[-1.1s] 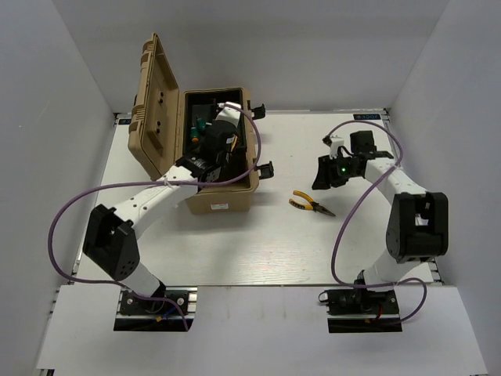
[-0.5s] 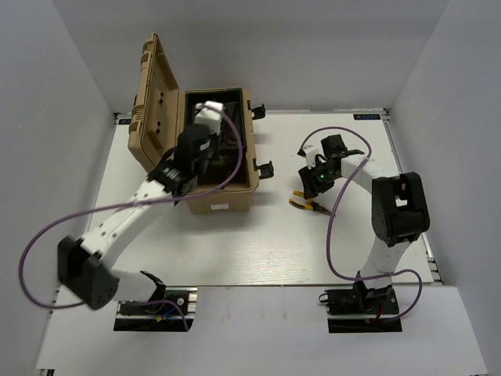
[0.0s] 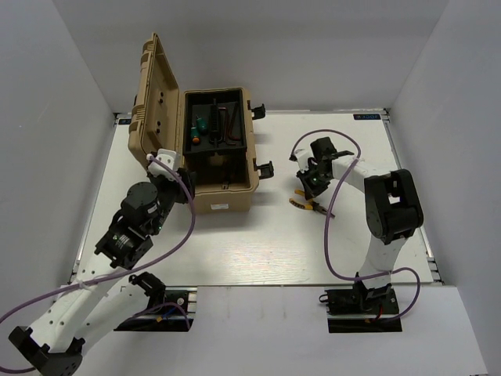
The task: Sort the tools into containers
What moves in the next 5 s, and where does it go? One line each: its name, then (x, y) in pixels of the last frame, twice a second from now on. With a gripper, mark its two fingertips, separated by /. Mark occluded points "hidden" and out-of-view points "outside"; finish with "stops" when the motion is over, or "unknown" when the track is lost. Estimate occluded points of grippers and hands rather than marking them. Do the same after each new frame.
yellow-handled pliers: (310, 204) (311, 163) (251, 153) (228, 153) hidden hidden hidden hidden hidden hidden hidden
tan toolbox lid: (155, 113) (155, 113) (155, 113) (155, 113) (155, 113) (155, 113) (155, 113) (158, 112) (196, 121) (210, 130) (217, 136)
robot's left gripper: (179, 168)/(195, 172) (147, 178)/(148, 178) (130, 183)/(146, 179) (121, 191)/(147, 180) (122, 186)/(122, 186) (112, 165)/(119, 159) (82, 129)/(92, 121) (114, 122)/(125, 118) (177, 130)/(186, 130) (171, 128)/(194, 132) (180, 172)/(202, 183)
robot's right gripper: (309, 197)/(309, 197) (307, 155)/(308, 154) (240, 142)/(241, 141) (208, 154)/(209, 152) (216, 164)/(217, 163) (276, 162)/(276, 162) (307, 197)/(307, 197) (311, 198)/(311, 198) (312, 197)/(312, 197) (313, 194)/(329, 184) (322, 188)/(346, 182)

